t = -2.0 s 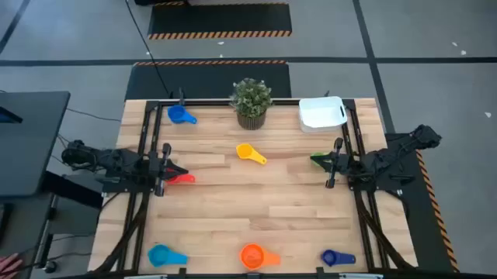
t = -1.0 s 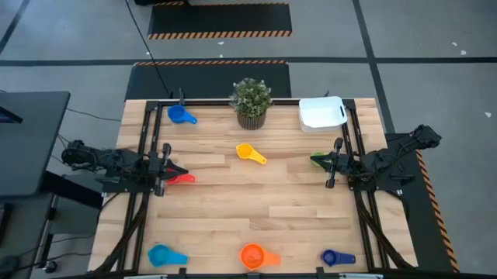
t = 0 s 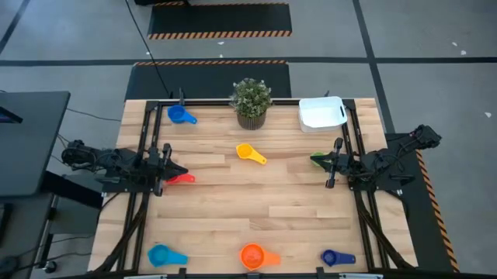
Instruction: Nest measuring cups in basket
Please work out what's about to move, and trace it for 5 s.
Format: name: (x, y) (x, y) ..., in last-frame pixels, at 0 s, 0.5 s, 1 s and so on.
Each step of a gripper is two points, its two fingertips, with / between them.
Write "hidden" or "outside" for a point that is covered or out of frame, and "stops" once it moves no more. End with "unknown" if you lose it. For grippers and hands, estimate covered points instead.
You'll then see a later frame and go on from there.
robot's left gripper: (189, 171)/(188, 171) (189, 156)/(189, 156) (196, 156)/(196, 156) (210, 164)/(210, 164) (213, 173)/(213, 173) (210, 178)/(213, 182) (215, 194)/(217, 200) (234, 217)/(236, 224) (244, 234)/(246, 241) (248, 237)/(250, 244) (249, 238)/(251, 245)
robot's right gripper: (310, 157)/(310, 156) (310, 157)/(310, 156) (310, 156)/(310, 155) (324, 141)/(324, 141) (325, 139)/(326, 138) (322, 137)/(322, 136) (316, 137)/(316, 136) (310, 149)/(310, 148) (316, 186)/(315, 185) stops

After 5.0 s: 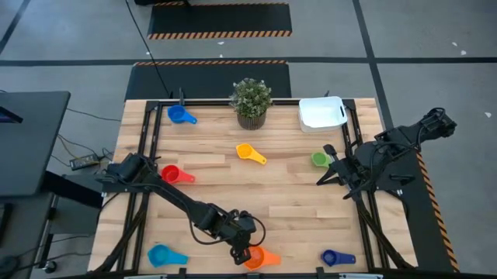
orange measuring cup: (259, 257) (259, 257) (262, 240) (265, 227) (267, 225) stops
robot's left gripper: (249, 238)/(251, 245) (248, 241)/(250, 248) (252, 236)/(252, 237) (257, 211)/(257, 211) (256, 205)/(259, 207) (265, 210)/(268, 213) (261, 193)/(263, 195) (237, 171)/(237, 171) (201, 169)/(201, 169) (172, 187)/(172, 187) (172, 183)/(172, 183)
robot's right gripper: (317, 186)/(317, 185) (317, 186)/(317, 184) (317, 185)/(316, 184) (316, 183)/(315, 182) (316, 183)/(315, 181) (314, 180)/(314, 179) (313, 177)/(313, 176) (311, 169)/(311, 168) (300, 148)/(301, 147) (285, 155)/(285, 154) (271, 149)/(271, 149)

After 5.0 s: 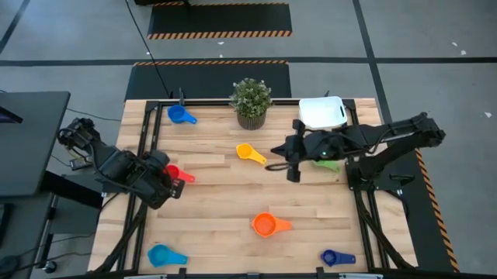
robot's left gripper: (172, 183)/(172, 183) (178, 172)/(178, 172) (180, 150)/(183, 151) (171, 130)/(179, 130) (171, 114)/(178, 114) (170, 118)/(177, 119) (174, 125)/(180, 126) (174, 116)/(180, 114) (179, 120)/(185, 119) (175, 117)/(180, 120) (175, 117)/(180, 120)
robot's right gripper: (271, 149)/(271, 149) (268, 143)/(268, 143) (269, 143)/(269, 142) (270, 142)/(270, 142) (269, 141)/(269, 141) (267, 133)/(267, 133) (268, 132)/(268, 131) (268, 125)/(269, 125) (270, 119)/(270, 118) stops

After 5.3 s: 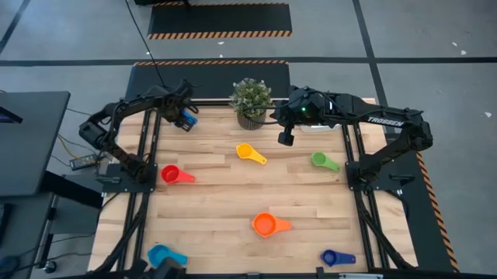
blue measuring cup: (181, 115) (181, 115) (181, 115) (181, 115) (181, 115) (181, 115) (180, 117) (179, 118) (179, 119) hidden (220, 161)
robot's left gripper: (174, 120)/(180, 124) (176, 118)/(181, 122) (175, 118)/(180, 121) (174, 122)/(179, 125) (176, 125)/(181, 128) (176, 117)/(179, 122) (178, 119)/(181, 124) (179, 123)/(180, 124) (188, 120)/(188, 120) (205, 132)/(206, 132) (217, 174)/(218, 174)
robot's right gripper: (270, 116)/(270, 116) (270, 116)/(270, 116) (270, 116)/(270, 116) (271, 114)/(271, 114) (272, 110)/(272, 110) (273, 109)/(273, 108) (273, 107)/(273, 107) (273, 107)/(273, 106) (278, 98)/(278, 98) (293, 94)/(293, 93) (308, 97)/(309, 97)

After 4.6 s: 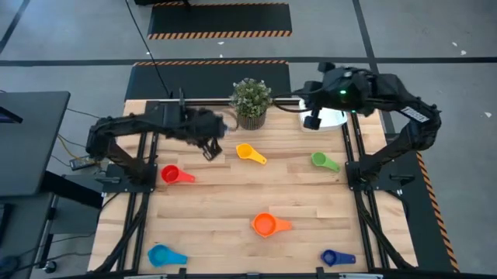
orange measuring cup: (270, 225) (270, 225) (270, 225) (270, 225) (269, 224) (265, 223) (257, 221) hidden hidden hidden hidden
blue measuring cup: hidden (223, 165) (247, 189) (260, 209) (262, 215) (261, 220) (255, 218) stops
robot's left gripper: (207, 137)/(207, 138) (220, 178)/(221, 179) (248, 199)/(248, 200) (261, 219)/(261, 220) (267, 229)/(267, 230) (262, 229)/(262, 229) (253, 225)/(254, 227) (253, 225)/(254, 227) (238, 199)/(238, 200) (197, 183)/(197, 183) (171, 181)/(171, 181)
robot's right gripper: (295, 93)/(295, 92) (310, 99)/(310, 99) (322, 112)/(322, 112) (328, 110)/(328, 109) (326, 109)/(326, 109) (326, 110)/(326, 109) (326, 110)/(326, 109) (326, 110)/(326, 109) (324, 114)/(324, 113) (306, 116)/(306, 115) (286, 124)/(286, 124)

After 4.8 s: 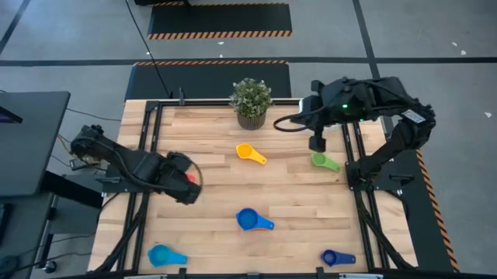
red measuring cup: (176, 175) (176, 175) (176, 175) (176, 175) (176, 175) (176, 175) (176, 175) (176, 174) (176, 173) (177, 172) (195, 172)
robot's left gripper: (183, 184)/(183, 184) (163, 177)/(163, 177) (162, 182)/(164, 183) (165, 179)/(169, 183) (172, 178)/(176, 181) (167, 179)/(171, 182) (169, 181)/(173, 184) (170, 181)/(174, 184) (171, 179)/(174, 183) (174, 184)/(175, 184) (195, 184)/(195, 184)
robot's right gripper: (291, 122)/(291, 121) (282, 120)/(282, 119) (280, 115)/(280, 115) (280, 114)/(280, 113) (280, 114)/(280, 113) (280, 114)/(280, 113) (280, 114)/(280, 113) (280, 113)/(280, 113) (280, 113)/(280, 113) (279, 112)/(279, 112) (292, 102)/(292, 102)

